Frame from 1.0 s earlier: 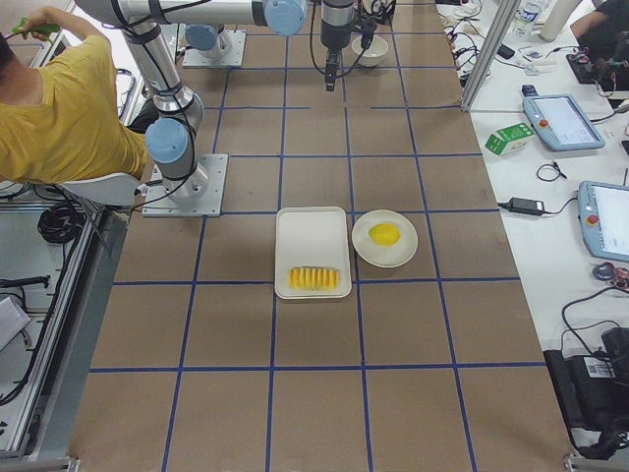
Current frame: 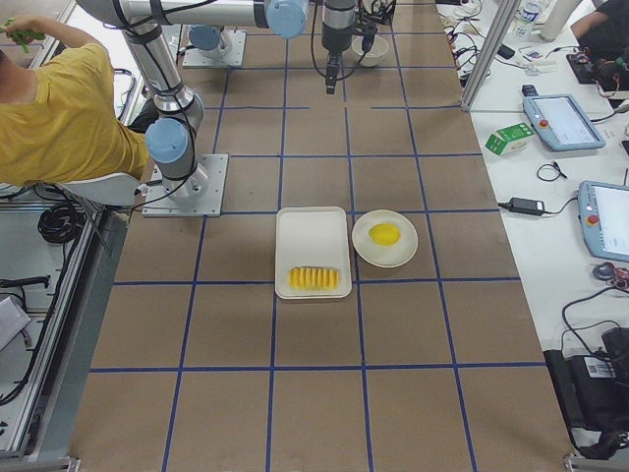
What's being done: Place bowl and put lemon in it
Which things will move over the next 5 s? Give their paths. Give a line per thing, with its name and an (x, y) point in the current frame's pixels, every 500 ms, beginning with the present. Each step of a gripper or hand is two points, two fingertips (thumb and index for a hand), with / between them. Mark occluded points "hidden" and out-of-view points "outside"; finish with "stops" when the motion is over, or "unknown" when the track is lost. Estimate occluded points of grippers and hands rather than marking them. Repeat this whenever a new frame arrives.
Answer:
white bowl: (370, 50) (370, 50) (370, 50) (370, 50) (370, 50) (369, 57) (367, 66) (359, 79) (352, 91) stops
yellow lemon: (384, 234) (384, 234) (384, 234) (384, 234) (384, 234) (384, 234) (384, 234) (383, 234) (383, 234) (376, 213) (367, 166)
left gripper: (330, 94)/(330, 88) (337, 106)/(338, 98) (354, 141)/(353, 131) (371, 178)/(369, 165) (388, 215)/(385, 200) (390, 230)/(387, 215) (390, 240)/(386, 226) (391, 242)/(387, 228) (391, 245)/(387, 230) (385, 223)/(383, 209) (373, 176)/(372, 164)
right gripper: (366, 52)/(367, 46) (366, 52)/(367, 47) (367, 50)/(367, 45) (368, 47)/(368, 43) (369, 45)/(369, 42) (367, 51)/(367, 48) (364, 60)/(364, 57) (357, 72)/(357, 69) (351, 84)/(351, 81) (352, 54)/(352, 49) outside
person's hand: (15, 34)/(6, 32) (27, 37)/(18, 37) outside outside outside outside outside outside outside outside outside

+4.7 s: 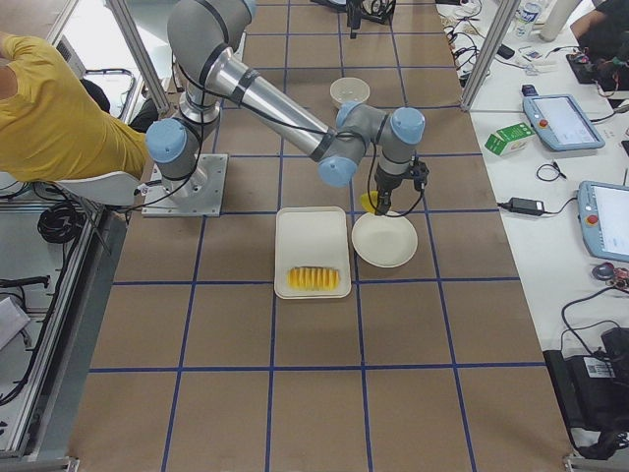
yellow lemon: (374, 203) (363, 146) (354, 93) (351, 88) (348, 85) (347, 90) (347, 94) stops
left gripper: (382, 212)/(380, 200) (368, 156)/(367, 144) (355, 104)/(355, 93) (352, 99)/(352, 88) (349, 96)/(349, 85) (349, 99)/(349, 88) (349, 101)/(349, 91) (350, 99)/(350, 90) (349, 95)/(349, 86) (337, 90)/(338, 82) (327, 85)/(328, 78)

